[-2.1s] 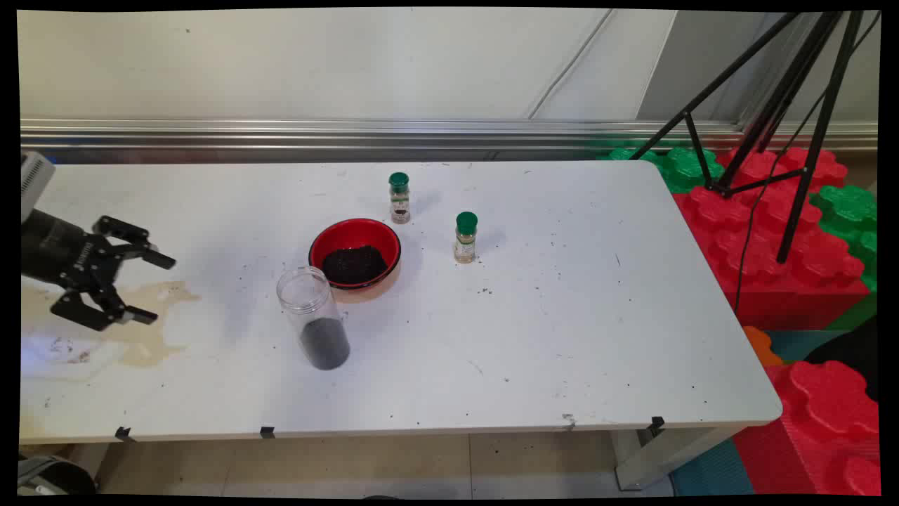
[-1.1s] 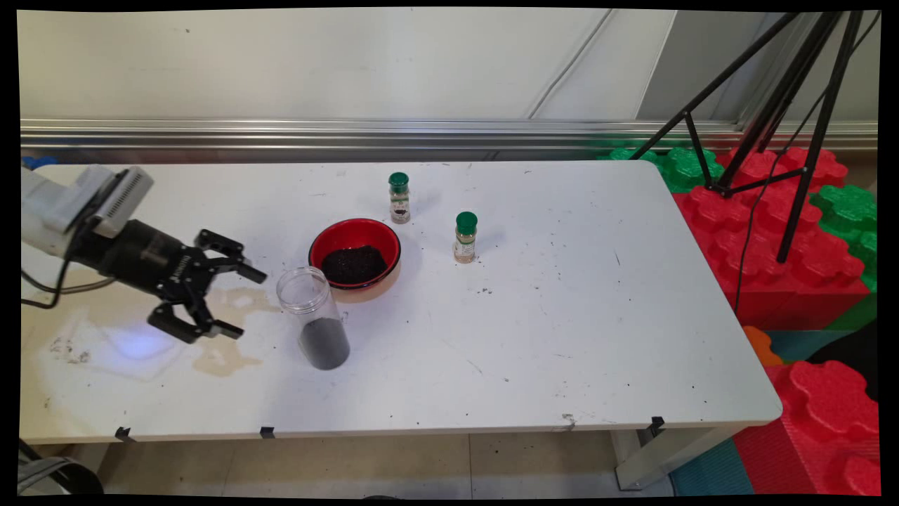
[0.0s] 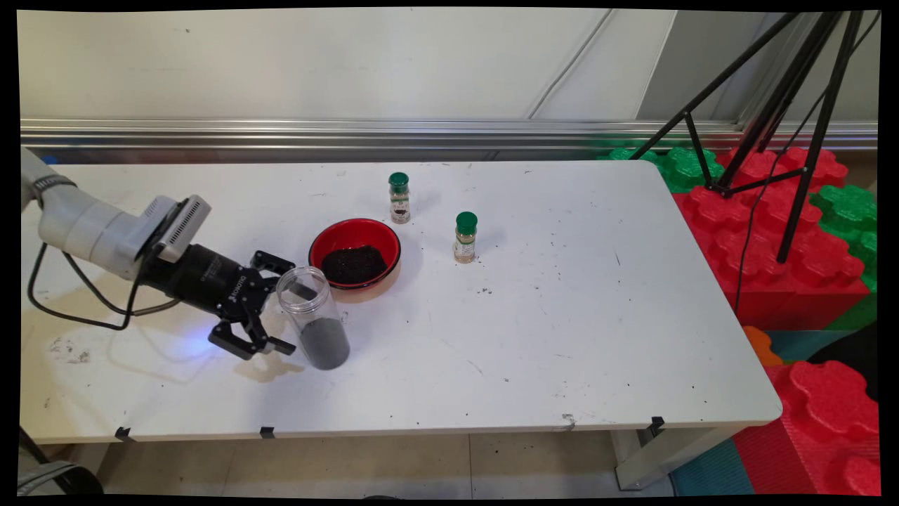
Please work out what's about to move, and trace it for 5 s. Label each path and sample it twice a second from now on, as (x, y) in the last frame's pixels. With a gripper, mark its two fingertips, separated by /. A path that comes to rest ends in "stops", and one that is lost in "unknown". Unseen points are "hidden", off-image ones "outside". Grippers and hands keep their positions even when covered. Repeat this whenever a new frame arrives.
clear jar with dark grains: (315, 319) (315, 319) (315, 319) (316, 318) (320, 316) (318, 313) (316, 295) (316, 266) (320, 230) (324, 199) (327, 180)
black two-finger gripper: (316, 295)/(294, 350) (326, 298)/(305, 353) (335, 300)/(314, 354) (340, 302)/(323, 352) (341, 309)/(334, 345) (340, 306)/(332, 342) (340, 289)/(332, 325) (341, 262)/(333, 297) (345, 229)/(338, 260) (349, 198)/(342, 228) (350, 177)/(342, 208)

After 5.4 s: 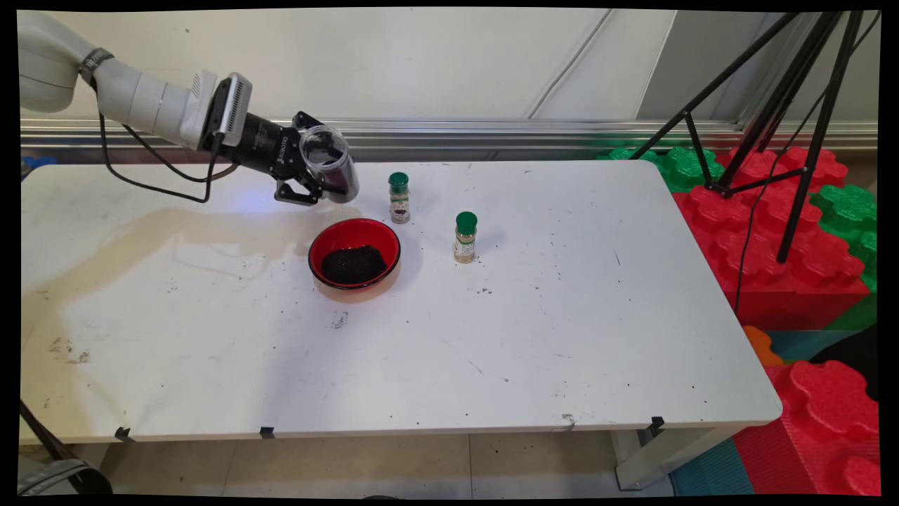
clear jar with dark grains: (330, 164) (332, 169) (333, 173) (337, 176) (341, 178) (344, 176) (347, 173) (350, 170) stops
black two-finger gripper: (351, 160)/(343, 191) (353, 161)/(343, 190) (354, 162)/(344, 190) (359, 162)/(347, 188) (363, 163)/(349, 186) (367, 162)/(353, 183) (371, 160)/(356, 181) (374, 159)/(358, 178) (376, 158)/(362, 176) stops

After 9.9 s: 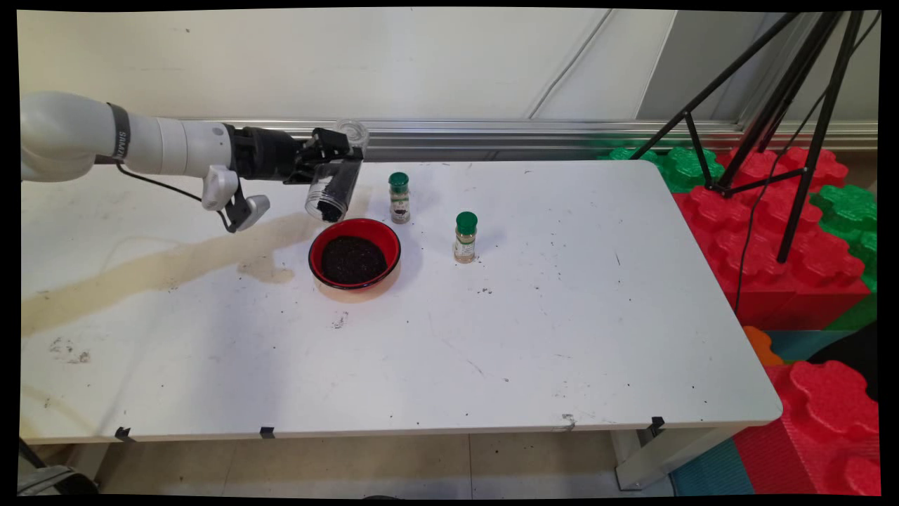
clear jar with dark grains: (337, 170) (333, 173) (330, 174) (329, 173) (330, 168) (331, 163) (332, 163) (333, 169) (334, 177) (334, 191) (332, 208)
black two-finger gripper: (362, 155)/(348, 179) (356, 156)/(344, 183) (352, 157)/(341, 187) (351, 157)/(342, 190) (352, 155)/(345, 190) (352, 153)/(347, 190) (353, 154)/(348, 194) (354, 160)/(347, 203) (355, 171)/(348, 214) (358, 187)/(354, 223) (354, 208)/(351, 243)

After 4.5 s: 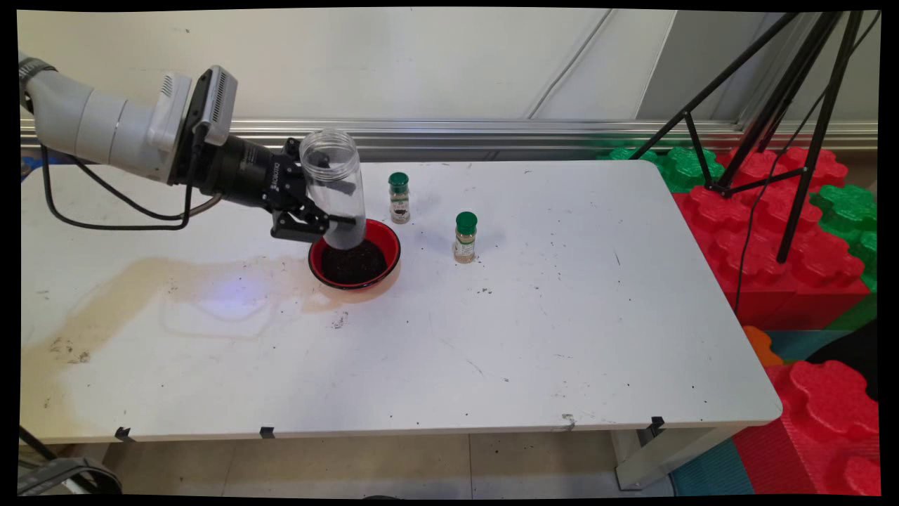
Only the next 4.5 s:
clear jar with dark grains: (334, 190) (332, 207) (311, 224) (288, 240) (265, 257) (254, 266) (254, 271) (261, 273) (265, 273) (269, 274)
black two-finger gripper: (358, 186)/(354, 222) (354, 207)/(351, 242) (335, 224)/(331, 258) (314, 240)/(309, 275) (294, 257)/(287, 291) (281, 265)/(273, 297) (280, 268)/(271, 299) (287, 268)/(278, 300) (291, 268)/(283, 300) (295, 268)/(288, 301)

